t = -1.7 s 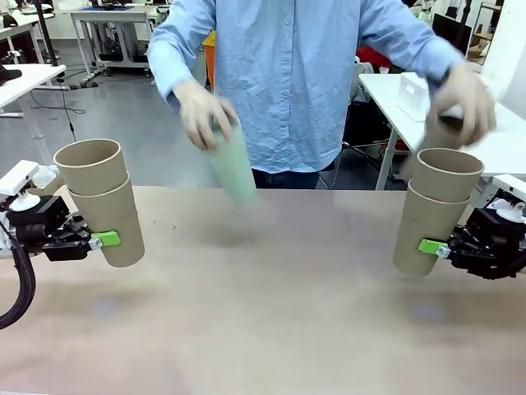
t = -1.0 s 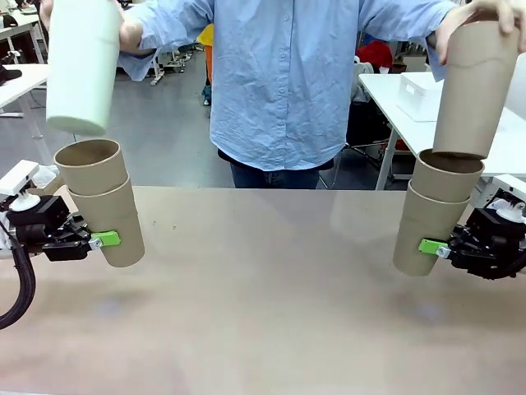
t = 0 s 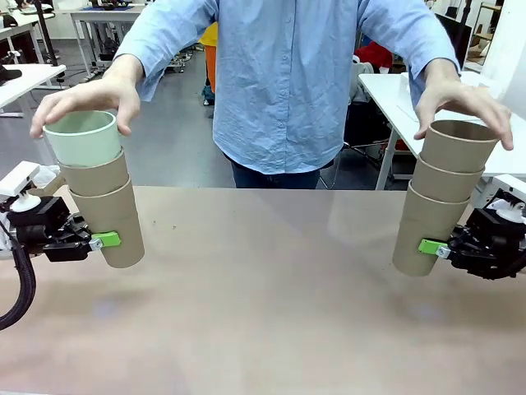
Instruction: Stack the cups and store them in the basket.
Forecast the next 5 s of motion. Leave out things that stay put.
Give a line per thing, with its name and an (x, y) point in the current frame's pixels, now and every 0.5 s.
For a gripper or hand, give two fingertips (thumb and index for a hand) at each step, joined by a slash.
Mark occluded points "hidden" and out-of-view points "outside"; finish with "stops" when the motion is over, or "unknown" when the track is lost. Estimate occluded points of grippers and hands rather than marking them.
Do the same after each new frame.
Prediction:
hand on the left: (127, 134)/(35, 137) (160, 128)/(123, 134) (194, 146)/(189, 150) (211, 169)/(205, 172) (217, 180)/(210, 182) (218, 181)/(212, 185) (225, 183)/(221, 187) (231, 183)/(226, 188) (238, 183)/(232, 188) (258, 178)/(252, 183) (298, 165)/(293, 171)
hand on the right: (417, 137)/(510, 148) (400, 144)/(440, 151) (361, 163)/(368, 167) (336, 173)/(341, 176) (326, 175)/(331, 177) (326, 173)/(330, 176) (323, 173)/(327, 175) (322, 162)/(325, 164) (320, 151)/(323, 153) (319, 144)/(321, 146) outside

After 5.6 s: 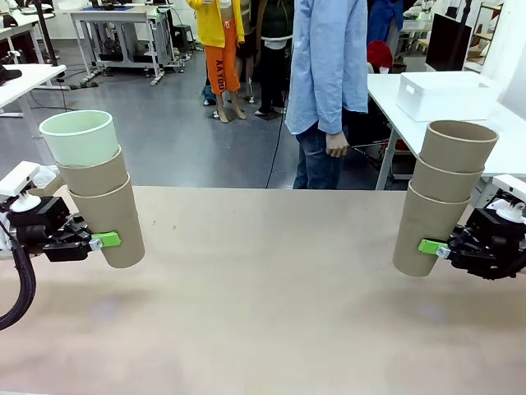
white plastic basket: (446, 95) (446, 95) (446, 95) (438, 78) (429, 61) (416, 61) (411, 63) (402, 66) (378, 79) (336, 102) (312, 115)
hand on the left: (347, 149)/(341, 156) (449, 77)/(446, 88) (497, 66)/(500, 74) (480, 60)/(477, 68) (464, 55)/(455, 62) (442, 52)/(435, 60) (430, 51)/(423, 59) (408, 52)/(406, 60) (357, 60)/(362, 70) (283, 80)/(285, 93) (247, 89)/(247, 103)
hand on the right: outside outside (408, 73)/(408, 88) (407, 52)/(406, 65) (405, 31)/(404, 41) (396, 31)/(395, 41) (397, 33)/(393, 40) (405, 36)/(404, 44) (400, 46)/(405, 59) (376, 64)/(385, 81) (365, 79)/(371, 98)

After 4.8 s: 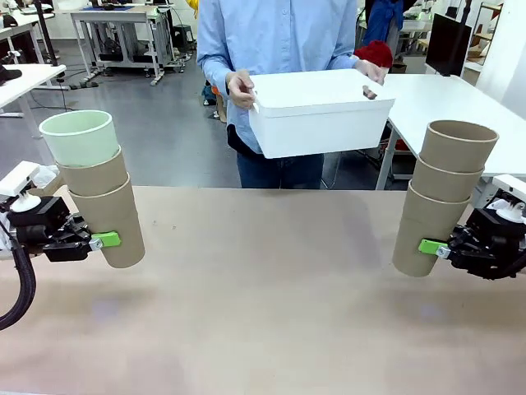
white plastic basket: (318, 111) (303, 120) (296, 134) (284, 170) (275, 211) (273, 226) (276, 226) (279, 226) (281, 226) stops
hand on the left: (253, 86)/(254, 100) (238, 93)/(238, 107) (227, 103)/(225, 116) (205, 133)/(200, 147) (185, 171)/(177, 185) (179, 184)/(170, 197) (180, 182)/(173, 195) (183, 180)/(177, 193) (183, 179)/(180, 192) (182, 182)/(179, 194) (180, 198)/(177, 209)
hand on the right: (366, 72)/(374, 93) (364, 90)/(367, 105) (365, 105)/(368, 118) (366, 137)/(371, 151) (368, 176)/(374, 188) (371, 189)/(376, 200) (374, 188)/(379, 201) (379, 188)/(384, 200) (383, 188)/(388, 200) (384, 189)/(389, 202) (381, 170)/(389, 183)

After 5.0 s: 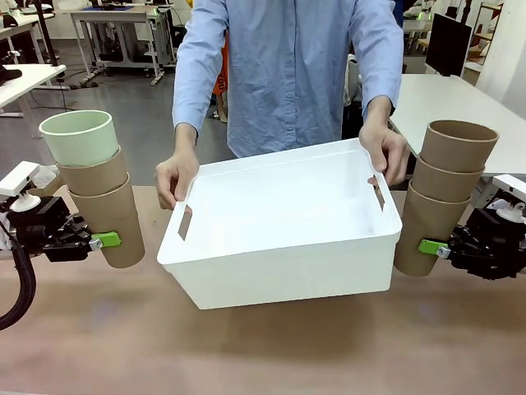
light green cup: (91, 166) (83, 147) (74, 113) (139, 60) (246, 102) (287, 174) (299, 210) (310, 221) (292, 240) (278, 253) (278, 248)
brown cup: (101, 194) (94, 179) (84, 151) (132, 105) (222, 135) (259, 188) (273, 218) (283, 230) (265, 247) (251, 261) (251, 254)
brown cup: (111, 221) (104, 209) (94, 185) (125, 148) (198, 166) (233, 201) (246, 227) (256, 239) (238, 256) (224, 268) (224, 261)
white plastic basket: (284, 225) (284, 225) (283, 225) (282, 224) (282, 224) (282, 223) (279, 222) (279, 222) (274, 224) (270, 225) (271, 220)
hand on the left: (180, 198)/(177, 209) (179, 202)/(176, 212) (178, 206)/(175, 215) (177, 205)/(174, 214) (176, 204)/(173, 213) (175, 202)/(172, 212) (174, 202)/(168, 211) (173, 202)/(168, 211) (170, 204)/(164, 213) (168, 205)/(161, 213) (168, 198)/(163, 207)
hand on the right: (381, 170)/(389, 183) (379, 164)/(387, 179) (377, 161)/(385, 177) (377, 163)/(385, 179) (378, 164)/(386, 179) (377, 165)/(385, 179) (374, 163)/(383, 178) (373, 164)/(382, 179) (368, 170)/(376, 184) (364, 174)/(371, 188) (366, 170)/(374, 185)
robot's left gripper: (120, 238)/(136, 211) (120, 238)/(136, 211) (102, 203)/(124, 180) (121, 155)/(144, 137) (218, 186)/(221, 163) (242, 223)/(239, 200) (254, 250)/(250, 228) (265, 266)/(260, 242) (265, 265)/(259, 238) (241, 233)/(242, 208) (74, 167)/(119, 141)

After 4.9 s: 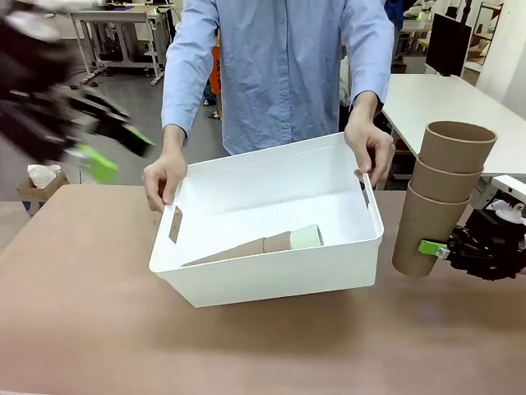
light green cup: (277, 250) (281, 241) (284, 233) (284, 239) (305, 258) (311, 263) (315, 266) (319, 268) (321, 271) (321, 273) (318, 275)
brown cup: (251, 257) (254, 245) (256, 236) (258, 239) (280, 253) (287, 258) (291, 261) (294, 262) (296, 265) (295, 268) (292, 270)
brown cup: (224, 264) (227, 250) (230, 238) (231, 240) (255, 248) (261, 252) (265, 255) (269, 257) (270, 260) (270, 263) (267, 266)
brown cup: (446, 174) (446, 174) (446, 174) (446, 174) (446, 174) (448, 172) (465, 125) (406, 69) (330, 81) (279, 131) (263, 162)
brown cup: (436, 202) (436, 202) (436, 202) (436, 202) (436, 202) (438, 200) (455, 158) (409, 108) (346, 115) (303, 154) (288, 178)
brown cup: (427, 229) (427, 229) (427, 229) (427, 229) (427, 229) (429, 227) (445, 189) (413, 144) (363, 148) (327, 176) (311, 195)
white plastic basket: (270, 221) (271, 216) (272, 212) (267, 213) (253, 214) (260, 218) (263, 221) (267, 223) (268, 226) (265, 229) (263, 231)
hand on the left: (168, 202)/(163, 211) (168, 181)/(162, 191) (168, 165)/(163, 175) (169, 157)/(163, 168) (165, 142)/(159, 153) (170, 144)/(164, 157) (172, 146)/(166, 158) (174, 149)/(168, 161) (174, 152)/(167, 164) (170, 154)/(163, 166) (168, 160)/(161, 172)
hand on the right: (365, 170)/(373, 185) (372, 169)/(379, 183) (378, 169)/(384, 182) (373, 181)/(378, 193) (361, 203)/(366, 214) (366, 209)/(370, 219) (370, 210)/(374, 221) (374, 212)/(379, 222) (376, 214)/(380, 225) (376, 216)/(380, 228) (372, 219)/(376, 231)
robot's left gripper: (129, 180)/(160, 155) outside outside/(8, 124) outside/(3, 124) stops
robot's right gripper: (398, 222)/(418, 244) (398, 222)/(418, 244) (398, 222)/(418, 244) (398, 222)/(418, 244) (398, 222)/(418, 244) (398, 222)/(418, 244) (416, 187)/(436, 207) (400, 125)/(410, 136) (331, 153)/(325, 171) (318, 179)/(309, 200) (304, 193)/(294, 217)

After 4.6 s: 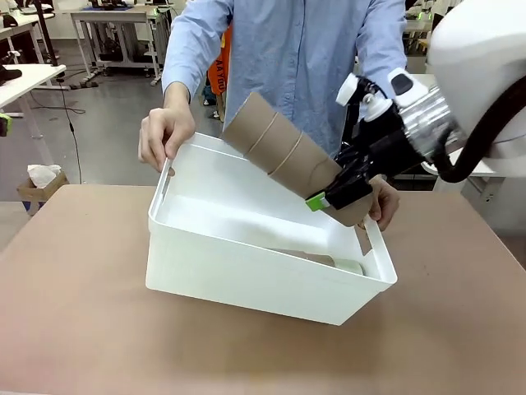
light green cup: (321, 274) (317, 275) (312, 275) (316, 270) (314, 274) (312, 271) (314, 260) (318, 244) (320, 232) (320, 218) (317, 181)
brown cup: (296, 269) (291, 270) (287, 271) (291, 266) (288, 270) (287, 268) (288, 258) (291, 244) (293, 233) (293, 218) (292, 181)
brown cup: (270, 264) (266, 266) (261, 267) (265, 262) (263, 267) (261, 264) (262, 257) (264, 244) (265, 234) (266, 219) (267, 180)
brown cup: (279, 141) (259, 168) (243, 193) (247, 203) (253, 217) (252, 224) (256, 223) (261, 213) (263, 203) (266, 189) (270, 159)
brown cup: (303, 161) (284, 183) (267, 203) (271, 213) (275, 225) (276, 231) (281, 227) (286, 215) (288, 204) (289, 191) (292, 161)
brown cup: (326, 182) (307, 198) (291, 213) (295, 223) (298, 233) (300, 237) (305, 230) (310, 217) (311, 206) (312, 193) (313, 164)
white plastic basket: (266, 230) (263, 232) (259, 233) (262, 230) (262, 234) (260, 231) (261, 225) (263, 215) (265, 206) (267, 192) (271, 160)
hand on the left: (170, 156)/(164, 169) (167, 160)/(161, 173) (165, 163)/(158, 175) (166, 159)/(158, 172) (167, 167)/(160, 180) (167, 165)/(159, 177) (165, 166)/(158, 178) (163, 165)/(157, 176) (165, 157)/(159, 168) (171, 142)/(166, 153) (185, 112)/(180, 124)
hand on the right: (376, 217)/(380, 229) (371, 220)/(376, 231) (367, 221)/(371, 232) (370, 216)/(375, 229) (369, 220)/(374, 232) (367, 218)/(371, 230) (368, 202)/(374, 215) (370, 180)/(377, 194) (371, 166)/(377, 181) (370, 153)/(376, 168) (365, 124)/(371, 138)
robot's right gripper: (316, 184)/(307, 205) (301, 195)/(291, 219) (288, 212)/(279, 237) (292, 221)/(283, 246) (296, 215)/(287, 244) (311, 196)/(304, 225) (372, 140)/(376, 166) (460, 120)/(473, 143) (480, 142)/(492, 164) stops

